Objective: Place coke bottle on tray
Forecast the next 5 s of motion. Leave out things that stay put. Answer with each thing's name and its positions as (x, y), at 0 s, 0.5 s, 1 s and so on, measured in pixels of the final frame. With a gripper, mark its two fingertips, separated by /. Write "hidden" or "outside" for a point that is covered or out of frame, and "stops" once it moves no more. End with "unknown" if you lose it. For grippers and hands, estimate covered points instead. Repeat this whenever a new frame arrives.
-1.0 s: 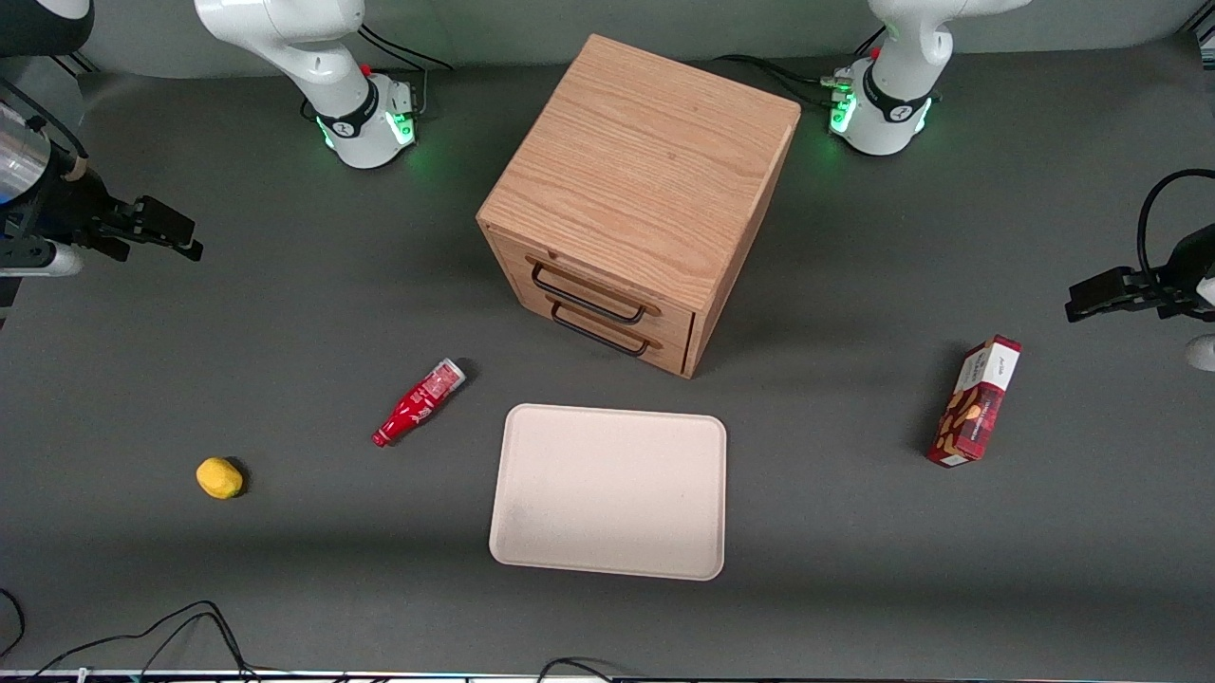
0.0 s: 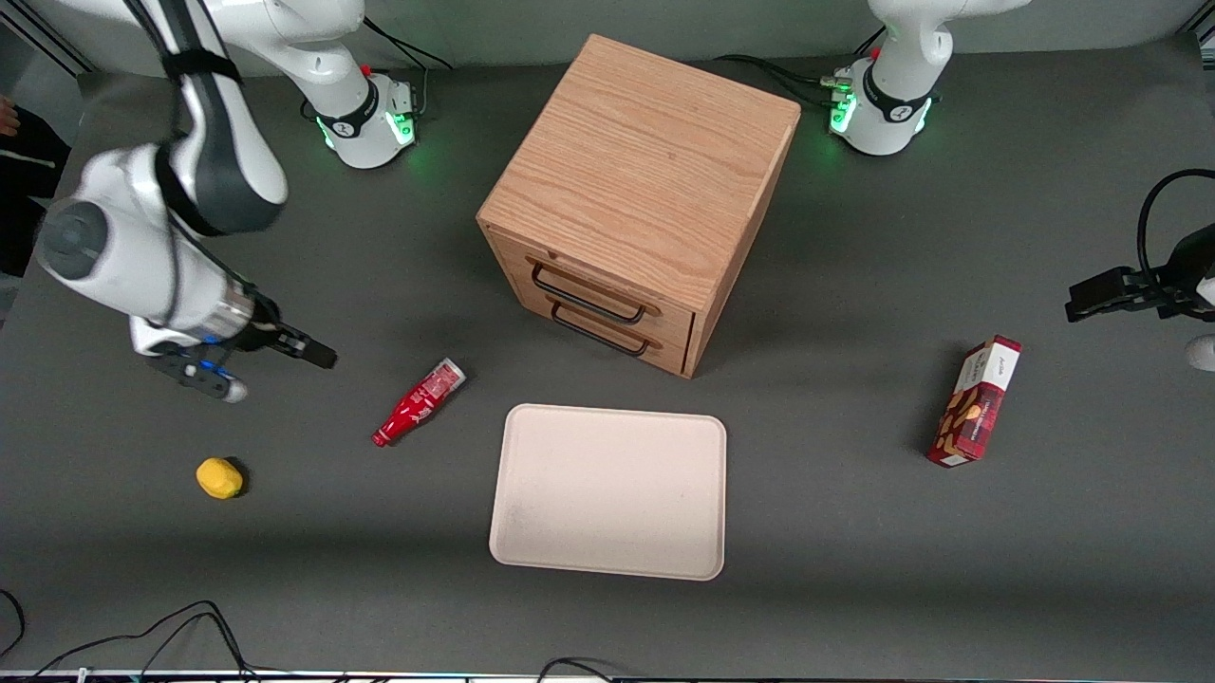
red coke bottle: (420, 402) (420, 402) (417, 400) (416, 400) (394, 411) (394, 432) (434, 454) (484, 476) (527, 494) (543, 495) (559, 496)
left gripper: (334, 360)/(334, 353) (391, 400)/(393, 390) (417, 418)/(412, 401) (419, 419)/(406, 398) (400, 435)/(388, 412) (410, 449)/(402, 429) (454, 466)/(448, 448) (506, 484)/(501, 467) (532, 495)/(529, 478) (456, 477)/(456, 458) (380, 459)/(383, 439)

